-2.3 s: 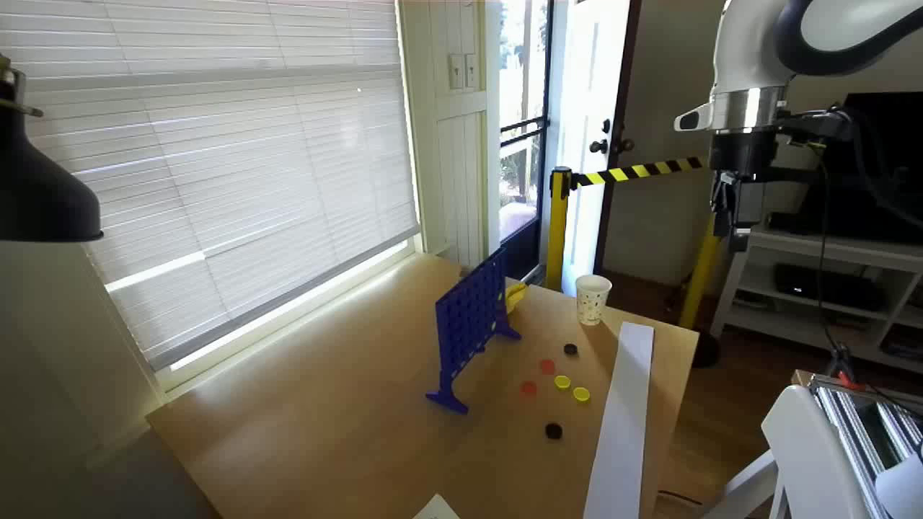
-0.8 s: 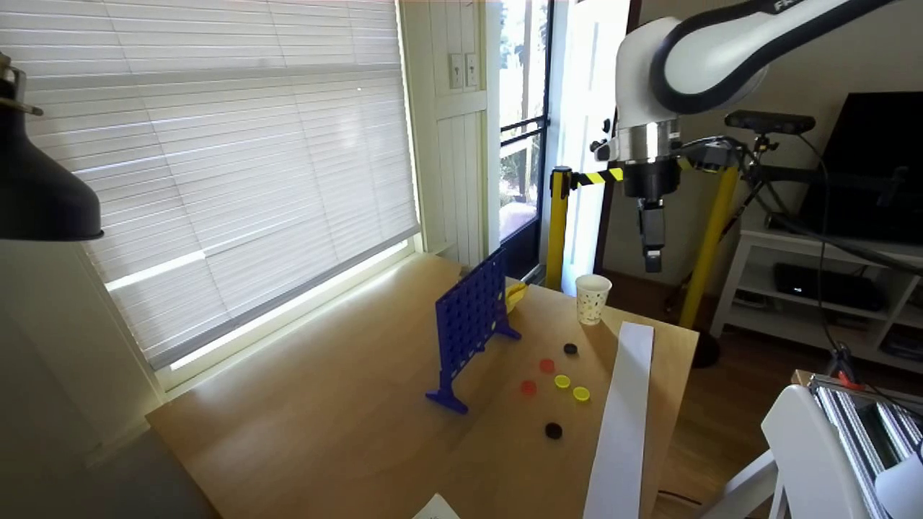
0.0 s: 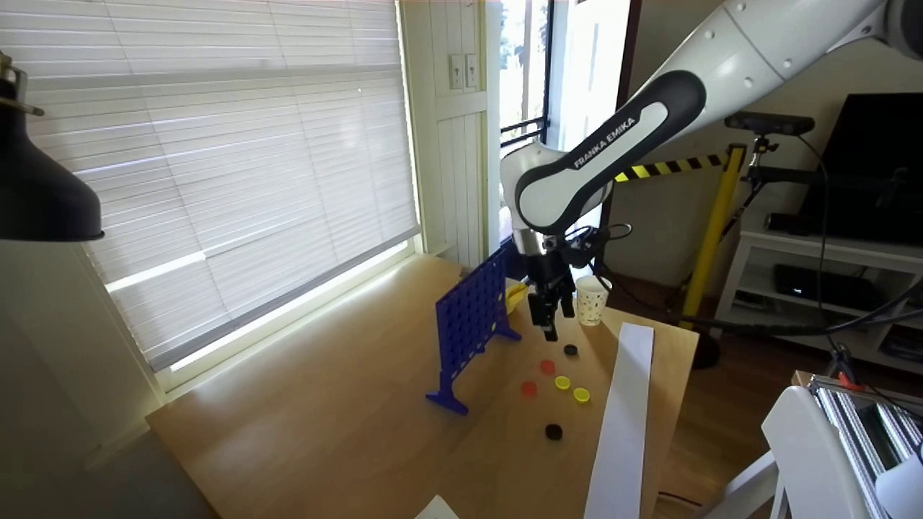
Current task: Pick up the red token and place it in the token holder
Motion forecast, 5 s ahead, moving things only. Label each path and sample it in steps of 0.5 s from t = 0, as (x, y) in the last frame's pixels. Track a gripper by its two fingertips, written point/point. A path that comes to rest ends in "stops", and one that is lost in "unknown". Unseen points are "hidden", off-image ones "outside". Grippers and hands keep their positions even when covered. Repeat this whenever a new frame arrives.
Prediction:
gripper: (570, 315)/(554, 337) (566, 315)/(549, 337) (553, 348)/(537, 373) (539, 363)/(522, 389) (539, 363)/(522, 390) (540, 368)/(523, 394) (536, 368)/(521, 393) (529, 374)/(520, 390) (530, 371)/(519, 392) (530, 375)/(520, 393) (527, 381)/(521, 393)

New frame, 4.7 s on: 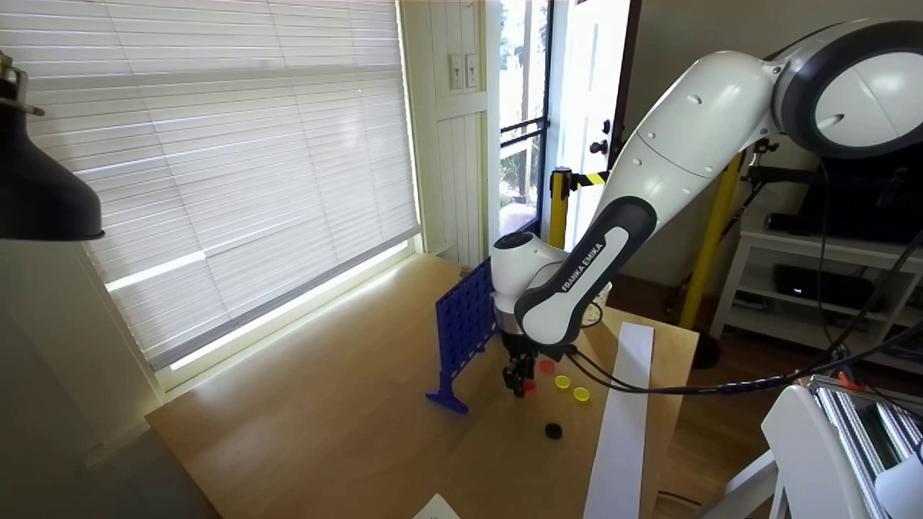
red token: (526, 386) (530, 386) (544, 356) (536, 296) (528, 235) (504, 217) (465, 191) (461, 202) (469, 237) (462, 245) (463, 253)
gripper: (529, 376)/(520, 393) (530, 380)/(525, 390) (544, 348)/(536, 358) (543, 272)/(534, 281) (528, 225)/(519, 233) (503, 205)/(494, 214) (464, 177)/(455, 184) (464, 198)/(455, 206) (473, 227)/(465, 236) (464, 237)/(456, 247) (465, 245)/(457, 256)

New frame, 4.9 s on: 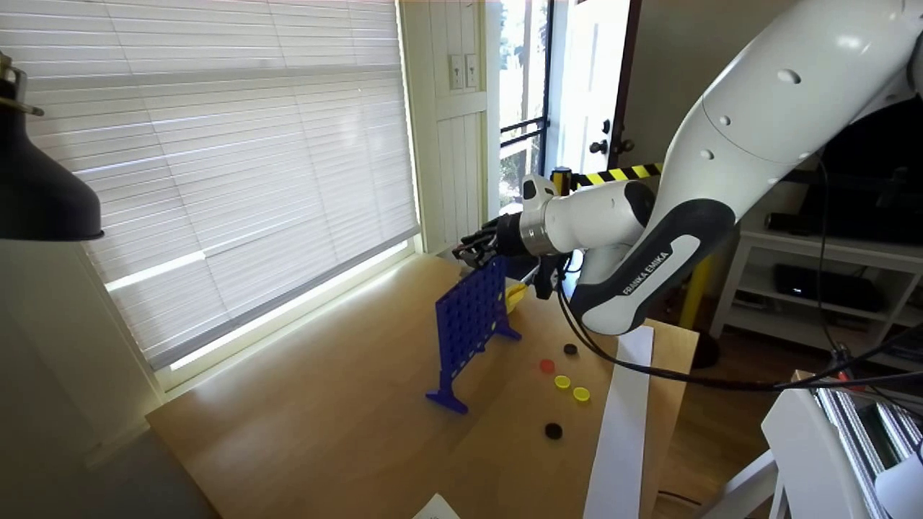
red token: (460, 254) (471, 251) (479, 253) (486, 255) (483, 258) (478, 261) (473, 266) (470, 269) (470, 271) (476, 328) (478, 347)
gripper: (462, 244)/(455, 255) (473, 240)/(465, 250) (489, 243)/(481, 252) (491, 244)/(482, 254) (488, 247)/(480, 256) (482, 250)/(474, 259) (475, 255)/(468, 264) (472, 259)/(465, 269) (473, 260)/(466, 270) (476, 261)/(465, 275) (488, 227)/(466, 251)

